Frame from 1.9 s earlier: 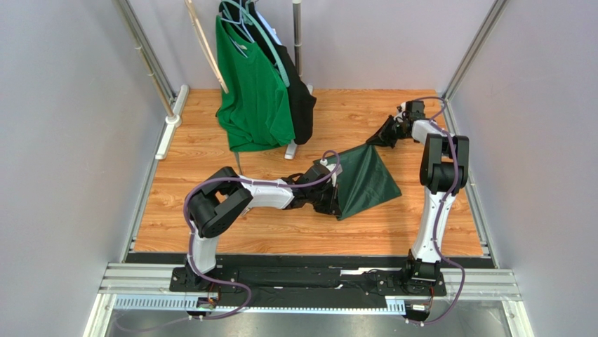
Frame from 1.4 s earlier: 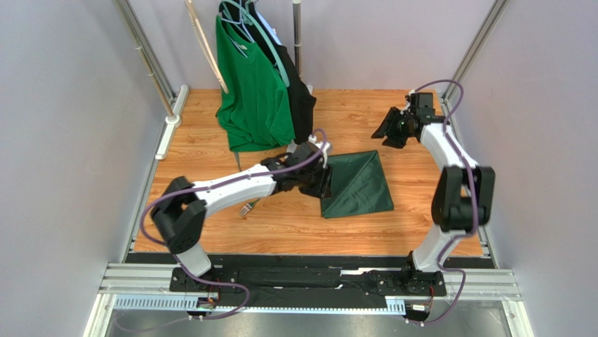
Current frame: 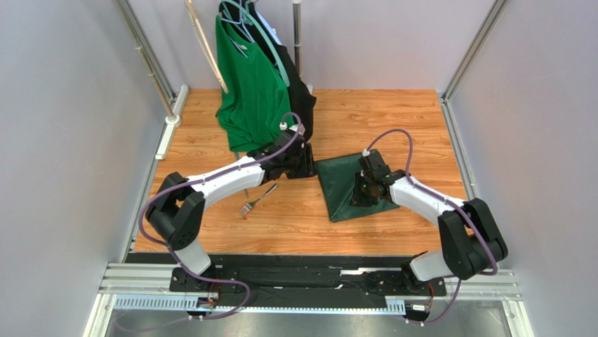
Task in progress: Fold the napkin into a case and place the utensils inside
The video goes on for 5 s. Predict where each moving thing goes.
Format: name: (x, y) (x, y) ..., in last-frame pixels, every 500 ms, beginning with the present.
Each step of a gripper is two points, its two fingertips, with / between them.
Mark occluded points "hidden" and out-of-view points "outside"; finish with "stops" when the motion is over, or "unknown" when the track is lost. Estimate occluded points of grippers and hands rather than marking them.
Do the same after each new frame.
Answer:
dark green napkin: (356, 187) (357, 186) (357, 186) (357, 186) (358, 186) (359, 186) (360, 187) (360, 186) (360, 186) (355, 197) (314, 206)
robot's left gripper: (307, 174)/(317, 172) (317, 167)/(327, 165) (313, 170)/(323, 167) (317, 171)/(325, 169) (321, 169)/(321, 169) (322, 171)/(322, 171) (322, 171)/(322, 171) (321, 171)/(321, 171) (321, 171)/(321, 171) (318, 166)/(318, 166) (296, 160)/(296, 160)
robot's right gripper: (352, 204)/(354, 204) (364, 210)/(365, 210) (363, 211)/(364, 211) (361, 211)/(362, 211) (358, 212)/(364, 212) (338, 217)/(346, 214) (340, 220)/(347, 218) (343, 223)/(349, 222) (339, 219)/(339, 219) (333, 222)/(333, 222) (300, 229)/(300, 229)

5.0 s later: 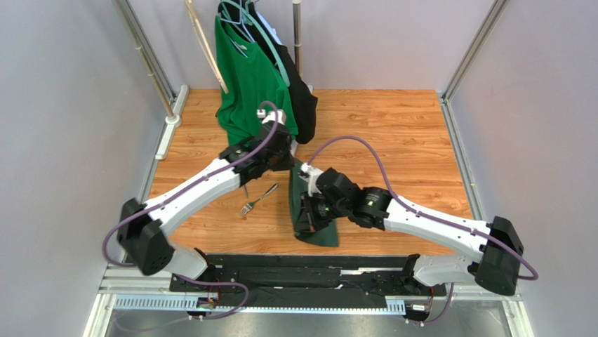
dark green napkin: (313, 206) (265, 199) (305, 209) (313, 208) stops
robot's left gripper: (292, 159)/(292, 159) (290, 149)/(290, 149) (336, 172)/(336, 172) (343, 175)/(344, 175) (340, 155)/(354, 158) (343, 168)/(349, 169) (343, 173)/(353, 175) (345, 178)/(348, 178) (349, 177)/(349, 177) (349, 177)/(352, 178) (346, 171)/(347, 171)
robot's right gripper: (295, 229)/(295, 229) (289, 226)/(289, 226) (335, 235)/(335, 235) (345, 234)/(346, 235) (353, 216)/(365, 222) (357, 182)/(357, 182) (351, 182)/(351, 182) (351, 182)/(351, 182) (350, 181)/(350, 181) (353, 182)/(353, 182) (357, 192)/(357, 192)

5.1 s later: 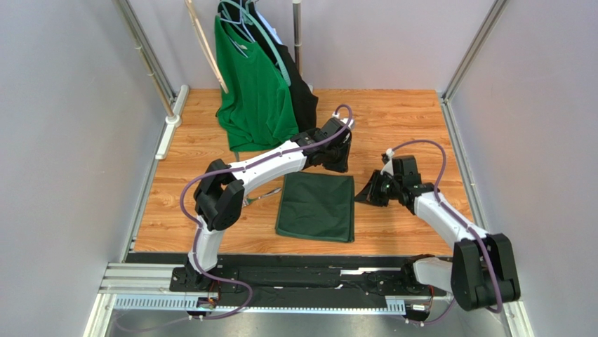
dark green napkin: (316, 206) (317, 207) (317, 207) (317, 207) (317, 207) (318, 207) (319, 210) (320, 210) (320, 210) (330, 207) (338, 204)
robot's left gripper: (347, 171)/(347, 171) (345, 188)/(346, 188) (349, 220)/(353, 223) (340, 229)/(349, 235) (343, 232)/(355, 239) (349, 236)/(349, 236) (351, 237)/(356, 240) (333, 211)/(340, 214) (298, 198)/(305, 200) (293, 193)/(299, 194) (304, 191)/(310, 192)
robot's right gripper: (354, 199)/(354, 199) (353, 236)/(353, 236) (353, 232)/(353, 232) (353, 236)/(353, 236) (353, 236)/(353, 236) (353, 236)/(353, 236) (356, 237)/(356, 237) (352, 228)/(352, 228) (356, 240)/(356, 240) (386, 204)/(386, 204) (356, 214)/(356, 214)

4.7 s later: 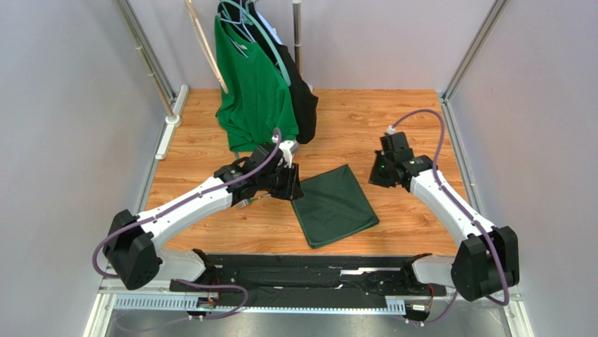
dark green napkin: (334, 206) (341, 203) (347, 201) (347, 201) (346, 201) (345, 202) (345, 203) (344, 204) stops
robot's left gripper: (296, 194)/(303, 195) (301, 191)/(313, 192) (292, 183)/(304, 182) (266, 185)/(279, 185) (265, 193)/(277, 192) (270, 198)/(283, 196) (285, 208)/(297, 205) (295, 215)/(308, 206) (303, 210)/(313, 200) (304, 203)/(308, 200) (306, 201)/(306, 201)
robot's right gripper: (371, 182)/(371, 182) (366, 207)/(366, 207) (337, 196)/(350, 194) (316, 216)/(328, 208) (317, 216)/(320, 214) (315, 215)/(315, 215) (315, 216)/(315, 216) (315, 215)/(315, 215) (313, 213)/(313, 213) stops

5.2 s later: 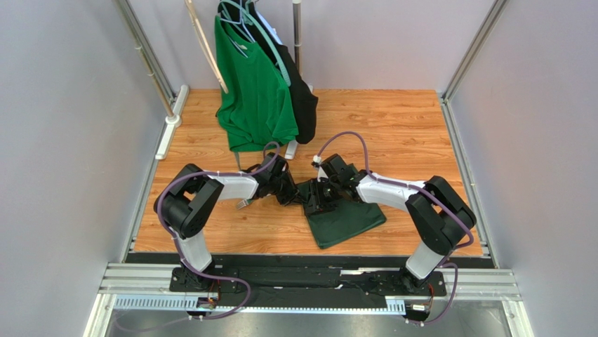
dark green napkin: (341, 207) (340, 207) (340, 207) (341, 208) (341, 208) (341, 207) (346, 204) (349, 204) (352, 203) (352, 203) (346, 205)
robot's left gripper: (306, 201)/(306, 201) (305, 202)/(305, 202) (306, 200)/(306, 200) (306, 203)/(306, 203) (308, 202)/(308, 202) (308, 202)/(308, 202) (298, 196)/(312, 191) (311, 194)/(314, 194) (318, 203)/(320, 203) (319, 204)/(321, 204) (309, 200)/(312, 200)
robot's right gripper: (306, 213)/(312, 213) (327, 198)/(327, 198) (322, 209)/(328, 209) (301, 212)/(314, 206) (303, 216)/(311, 211) (311, 214)/(311, 214) (323, 208)/(323, 208) (326, 206)/(326, 206) (331, 205)/(331, 205) (327, 203)/(327, 203) (313, 200)/(313, 200)

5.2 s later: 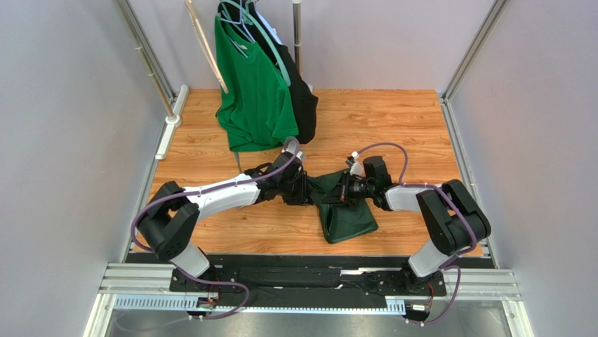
robot's left gripper: (310, 204)/(313, 203) (319, 201)/(321, 201) (322, 204)/(325, 204) (324, 208)/(326, 208) (327, 208)/(327, 207) (327, 208)/(328, 207) (328, 208)/(328, 208) (324, 206)/(329, 206) (332, 187)/(332, 187) (324, 195)/(324, 195) (337, 181)/(337, 181)
robot's right gripper: (321, 201)/(321, 201) (329, 202)/(329, 202) (331, 206)/(331, 206) (331, 207)/(331, 207) (338, 187)/(346, 189) (343, 206)/(351, 206) (338, 202)/(339, 202) stops

